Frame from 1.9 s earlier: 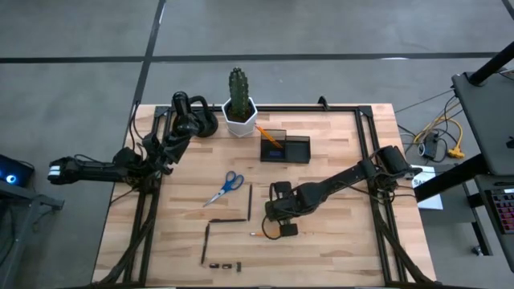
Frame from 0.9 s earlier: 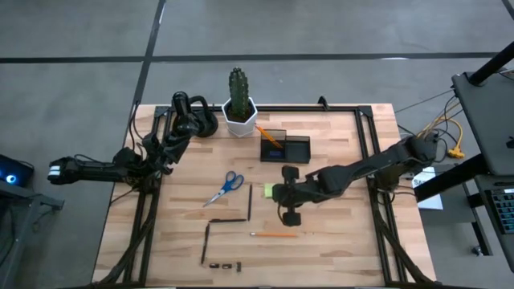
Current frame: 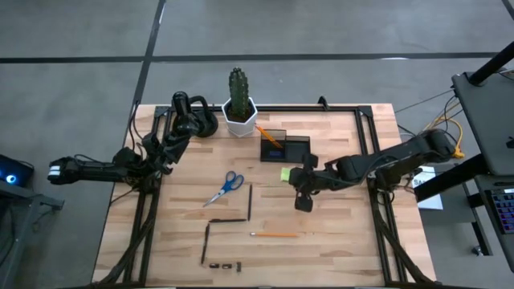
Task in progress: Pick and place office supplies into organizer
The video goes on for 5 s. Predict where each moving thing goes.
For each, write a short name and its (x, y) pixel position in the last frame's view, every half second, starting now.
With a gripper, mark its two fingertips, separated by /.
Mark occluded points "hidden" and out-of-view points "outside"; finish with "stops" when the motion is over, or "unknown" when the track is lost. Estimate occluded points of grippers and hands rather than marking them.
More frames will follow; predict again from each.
green sticky note pad: (291, 176) (294, 168) (297, 160) (300, 153) (300, 150) (300, 148) (299, 148) (297, 149) hidden hidden hidden
robot's right gripper: (290, 183)/(290, 183) (295, 173)/(295, 173) (300, 167)/(300, 167) (299, 159)/(299, 159) (298, 157)/(298, 157) (299, 153)/(299, 153) (297, 153)/(297, 153) (295, 154)/(295, 154) (295, 157)/(295, 156) stops

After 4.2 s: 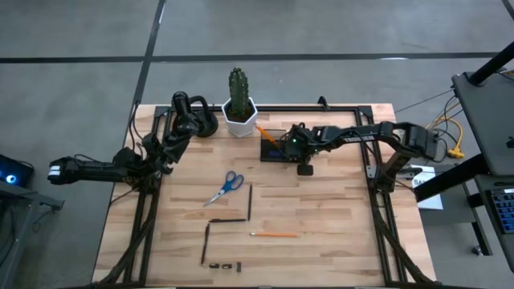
robot's right gripper: (294, 157)/(294, 157) (295, 159)/(295, 159) (295, 159)/(295, 159) (295, 160)/(295, 158) (295, 161)/(295, 157) (294, 160)/(294, 154) (292, 156)/(293, 150) (294, 153)/(295, 147) (287, 160)/(287, 154) (286, 174)/(286, 167) (278, 195)/(277, 188)

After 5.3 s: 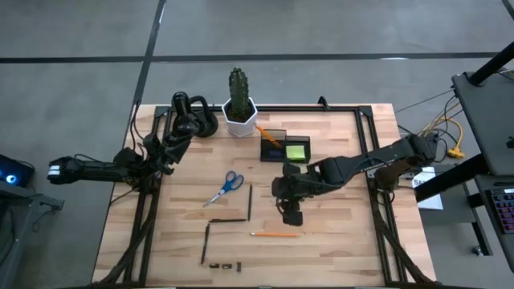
robot's right gripper: (277, 205)/(277, 198) (275, 215)/(275, 206) (269, 228)/(268, 216) (265, 239)/(264, 228) (265, 241)/(265, 231) (266, 240)/(266, 231) (273, 238)/(273, 229) (274, 239)/(273, 231) (273, 239)/(273, 232) (274, 238)/(274, 234) (276, 237)/(276, 237)

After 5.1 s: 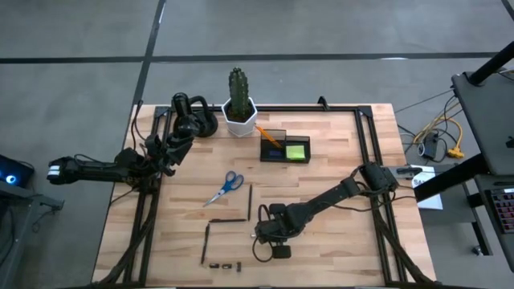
orange pencil: (275, 235) (276, 236) (278, 234) (272, 228) (269, 210) (264, 190) (263, 171) (266, 153) (269, 138) (272, 127) (272, 119)
robot's right gripper: (276, 237)/(276, 237) (276, 238)/(276, 237) (278, 237)/(278, 236) (271, 233)/(271, 233) (257, 208)/(257, 207) (259, 187)/(259, 187) (262, 172)/(263, 172) (265, 152)/(265, 152) (268, 136)/(268, 136) (270, 126)/(270, 126) (272, 114)/(272, 114)

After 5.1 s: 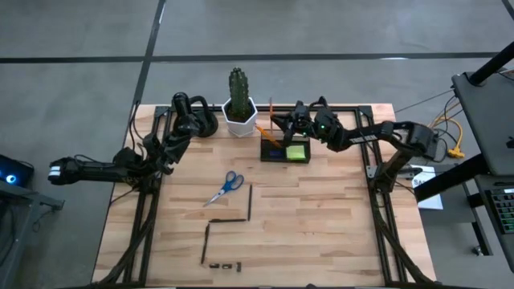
orange pencil: (271, 117) (268, 119) (269, 124) (270, 126) (269, 129) (269, 131) (269, 131) stops
robot's right gripper: (270, 116)/(270, 115) (267, 117)/(267, 117) (267, 122)/(267, 122) (269, 125)/(269, 125) (268, 128)/(268, 127) (268, 130)/(268, 130) stops

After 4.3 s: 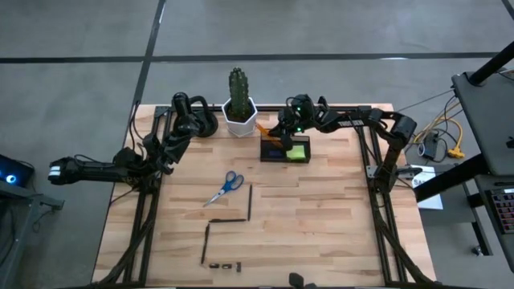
robot's left gripper: (189, 136)/(188, 141) (189, 136)/(188, 140) (189, 136)/(188, 140) (189, 136)/(188, 140) (189, 136)/(188, 140) (189, 136)/(188, 140) (189, 136)/(188, 140) (190, 137)/(189, 141) (191, 137)/(190, 141) (191, 136)/(189, 141) (218, 146)/(217, 150)
robot's right gripper: (268, 135)/(268, 134) (268, 134)/(268, 133) (269, 134)/(269, 134) (269, 134)/(269, 133) (268, 135)/(269, 131) (269, 129)/(270, 125) (275, 126)/(275, 122) (301, 135)/(300, 132) (319, 138)/(318, 135) stops

